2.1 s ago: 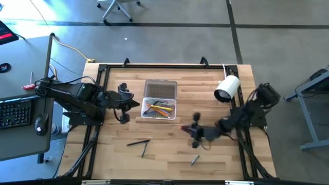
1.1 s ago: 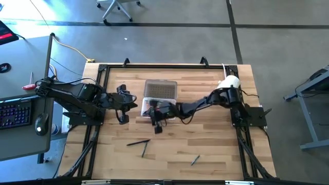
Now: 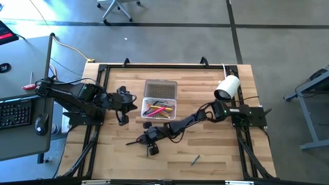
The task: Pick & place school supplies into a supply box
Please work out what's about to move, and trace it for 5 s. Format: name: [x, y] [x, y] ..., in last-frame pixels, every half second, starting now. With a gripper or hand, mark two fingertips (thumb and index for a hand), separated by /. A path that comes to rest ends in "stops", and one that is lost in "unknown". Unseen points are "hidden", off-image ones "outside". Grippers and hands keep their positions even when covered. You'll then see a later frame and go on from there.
black pen: [137, 142] [139, 135] [147, 123] [151, 111] [154, 105] [157, 106] stops
green crayon: [148, 149] [147, 149] [147, 149] [147, 149] [147, 149] [147, 149] [147, 149] [147, 149] [145, 148] [145, 144] [145, 139]
robot's left gripper: [137, 107]/[137, 108] [137, 107]/[137, 108] [137, 108]/[137, 109] [137, 108]/[137, 109] [134, 110]/[135, 111] [139, 149]/[139, 149] [143, 145]/[144, 146] [144, 145]/[147, 147] [146, 145]/[148, 147] [144, 143]/[146, 145] [146, 136]/[147, 137]
robot's right gripper: [144, 143]/[143, 140] [143, 139]/[143, 139] [160, 116]/[160, 115] [163, 104]/[164, 102] [167, 109]/[167, 105] [180, 116]/[180, 112] [181, 118]/[181, 114] [182, 117]/[182, 113] [185, 116]/[184, 112] stops

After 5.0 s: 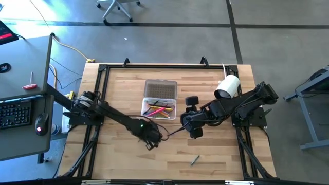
green crayon: [145, 139] [150, 146] [155, 155] stops
blue crayon: [195, 160] [195, 160] [195, 160] [195, 160] [195, 158] [193, 156] [177, 128] [163, 111] [158, 113] stops
robot's left gripper: [146, 136]/[147, 137] [153, 112]/[153, 113] [137, 110]/[138, 110] stops
robot's right gripper: [185, 119]/[185, 115] [185, 119]/[185, 115] [188, 148]/[186, 144] [200, 167]/[197, 164] [195, 161]/[193, 158] [192, 160]/[192, 160] [172, 127]/[172, 127] [165, 109]/[165, 109] [158, 115]/[158, 112] [158, 151]/[156, 147] [161, 159]/[158, 153]

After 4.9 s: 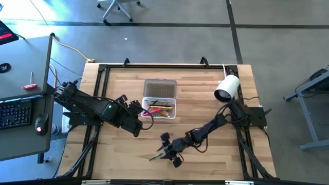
green crayon: [156, 157] [156, 157] [156, 152] [155, 129] [155, 111] [156, 112] [157, 113] stops
robot's left gripper: [136, 110]/[137, 112] [136, 111]/[137, 112] [136, 111]/[137, 112] [136, 111]/[137, 112] [137, 110]/[137, 112] [135, 104]/[136, 106] [128, 81]/[129, 82] [131, 80]/[131, 80] [139, 73]/[139, 73] [144, 76]/[144, 76] [152, 80]/[152, 80]
robot's right gripper: [161, 158]/[158, 153] [160, 156]/[158, 151] [158, 152]/[158, 151] [154, 124]/[154, 123] [157, 112]/[158, 112] [157, 113]/[158, 109] [162, 104]/[162, 101] [171, 94]/[171, 94] [166, 116]/[166, 116] [166, 124]/[166, 124] [168, 125]/[168, 125]

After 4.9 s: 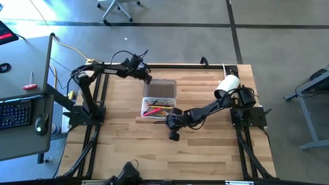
clear plastic supply box: [159, 99] [160, 102] [161, 104] stops
robot's left gripper: [151, 78]/[151, 78] [154, 84]/[154, 84] [156, 85]/[156, 85] [161, 95]/[161, 95] [157, 107]/[157, 107] [157, 109]/[157, 109] [154, 114]/[154, 114] [152, 115]/[152, 115] [152, 117]/[152, 117] [150, 115]/[150, 116] [123, 99]/[123, 99]
robot's right gripper: [167, 127]/[167, 127] [168, 123]/[168, 123] [169, 124]/[169, 124] [169, 122]/[169, 122] [168, 123]/[168, 123] [161, 138]/[161, 138] [159, 121]/[159, 121] [167, 112]/[167, 112] [168, 112]/[168, 112] [167, 110]/[167, 110] [190, 105]/[190, 105]

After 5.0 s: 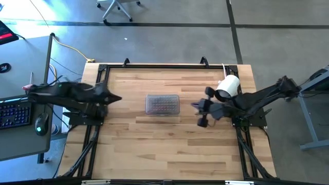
robot's left gripper: [123, 99]/[123, 99] [126, 106]/[126, 106] [128, 108]/[128, 108] [129, 110]/[129, 110] [130, 114]/[130, 114] stops
robot's right gripper: [190, 105]/[190, 105] [199, 119]/[199, 119] [207, 115]/[207, 115] stops

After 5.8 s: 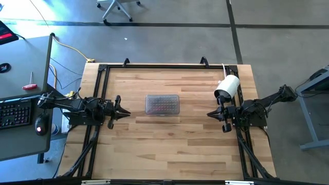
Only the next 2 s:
human hand: outside outside outside [23, 132]/[32, 130] [38, 119]/[46, 122]

